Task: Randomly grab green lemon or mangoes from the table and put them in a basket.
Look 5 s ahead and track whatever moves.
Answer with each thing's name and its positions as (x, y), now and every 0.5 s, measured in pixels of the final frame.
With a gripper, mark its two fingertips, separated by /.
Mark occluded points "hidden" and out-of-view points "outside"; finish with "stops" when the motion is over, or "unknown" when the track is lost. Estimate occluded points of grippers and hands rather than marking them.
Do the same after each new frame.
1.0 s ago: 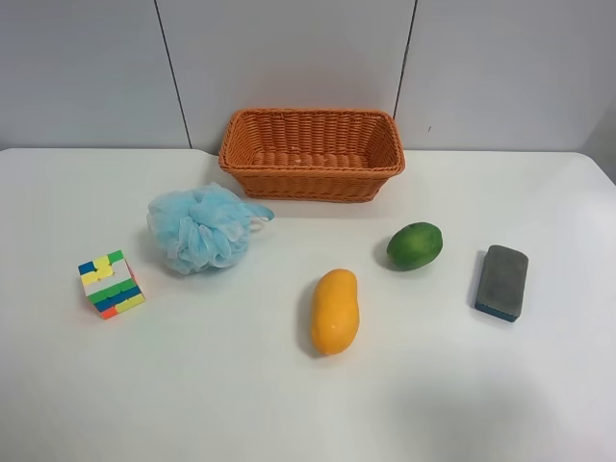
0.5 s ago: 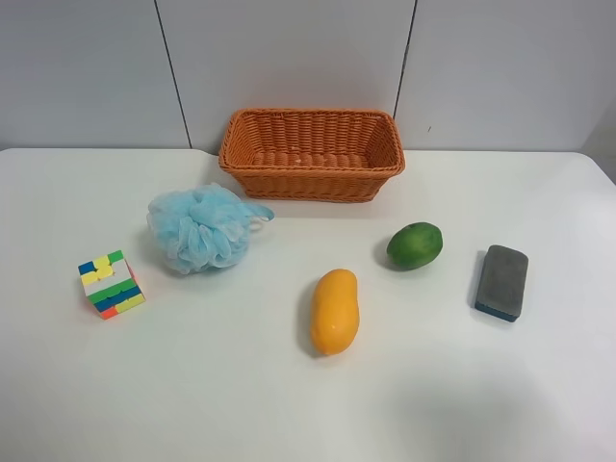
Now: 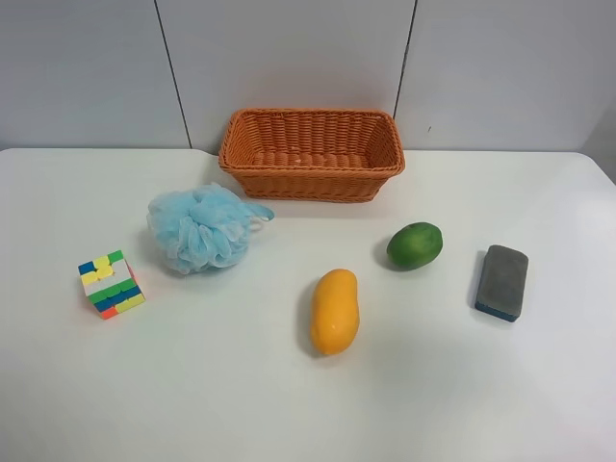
green lemon: (415, 245) (415, 245) (415, 245) (415, 245) (415, 245) (415, 245) (415, 245) (418, 247) (446, 212) (420, 163) (384, 118)
black robot gripper: outside (578, 187)/(614, 160) (508, 212)/(553, 184) (437, 237)/(493, 208) (411, 256)/(466, 228) (396, 267)/(448, 237) (390, 273)/(440, 242) (395, 272)/(436, 246) (415, 238)/(464, 211) (390, 187)/(438, 170) (356, 137)/(403, 131)

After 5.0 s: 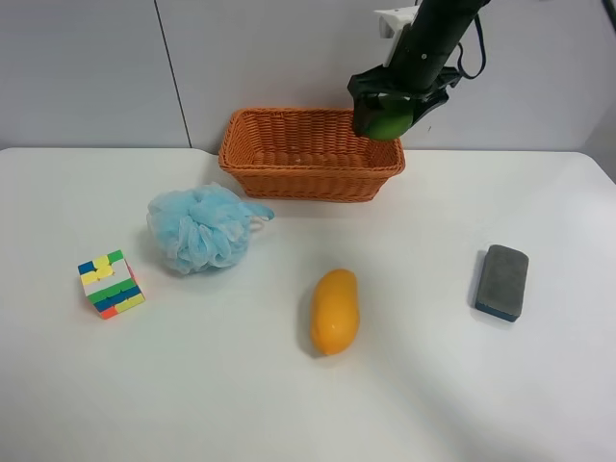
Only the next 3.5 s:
green lemon: (386, 116) (357, 132) (341, 152) (296, 145) (319, 150) (313, 149) stops
black robot gripper: (358, 136)/(405, 130) (334, 151)/(377, 143) (327, 156)/(378, 142) (327, 155)/(379, 141) (378, 88)/(446, 73) (486, 87)/(550, 66) (588, 182)/(614, 156) outside

